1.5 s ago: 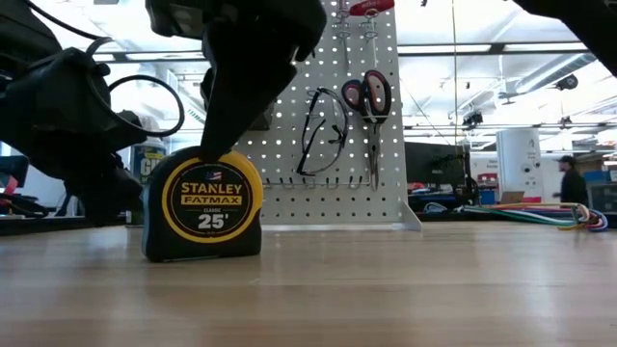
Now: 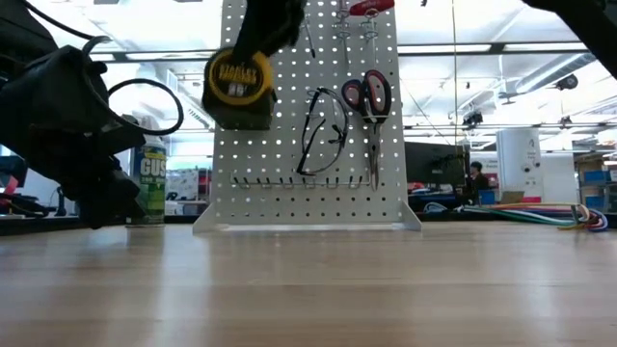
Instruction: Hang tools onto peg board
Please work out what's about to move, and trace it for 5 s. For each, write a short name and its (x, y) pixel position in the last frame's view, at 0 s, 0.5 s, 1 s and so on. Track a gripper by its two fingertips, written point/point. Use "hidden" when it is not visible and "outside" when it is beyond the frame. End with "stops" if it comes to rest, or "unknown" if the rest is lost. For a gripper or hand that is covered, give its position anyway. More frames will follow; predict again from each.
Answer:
black and yellow tape measure: (237, 79) (231, 55) (227, 72) (222, 84) (221, 86) (223, 87) (225, 88) (228, 89) (232, 89) (236, 89) (237, 90)
robot's left gripper: (139, 212)/(139, 212) (145, 215)/(145, 215) (147, 216)/(147, 216) (146, 218)/(146, 218) (146, 212)/(146, 212) (150, 147)/(150, 147) (159, 102)/(162, 110) (193, 98)/(193, 108) (208, 122)/(207, 132) (167, 110)/(160, 111) (144, 47)/(144, 47)
robot's right gripper: (239, 63)/(244, 71) (235, 26)/(240, 33) (232, 48)/(238, 56) (230, 63)/(236, 73) outside/(246, 25) (265, 29)/(277, 48) (225, 57)/(245, 89) (256, 95)/(274, 117) (277, 108)/(295, 126) (367, 84)/(377, 93) outside

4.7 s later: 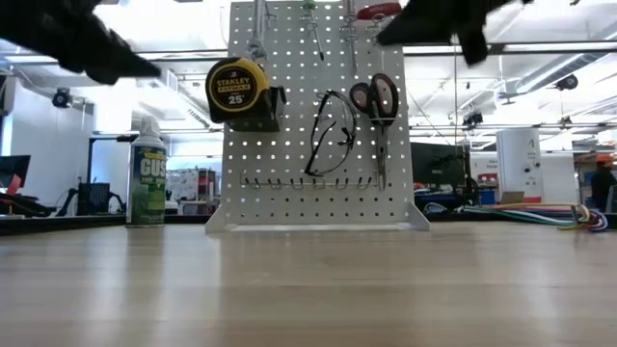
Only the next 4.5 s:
robot's left gripper: (159, 73)/(157, 72) (136, 45)/(136, 45) (129, 47)/(129, 47) (132, 63)/(132, 63) (136, 73)/(136, 73) (143, 79)/(143, 79) (131, 74)/(131, 74) (125, 71)/(125, 71) (128, 67)/(128, 67) (128, 65)/(128, 65)
robot's right gripper: (377, 47)/(378, 48) outside outside (456, 15)/(456, 15) (488, 33)/(488, 33) (492, 48)/(492, 48) (505, 48)/(505, 48) (516, 56)/(516, 56) (506, 65)/(506, 65) (506, 65)/(506, 65)

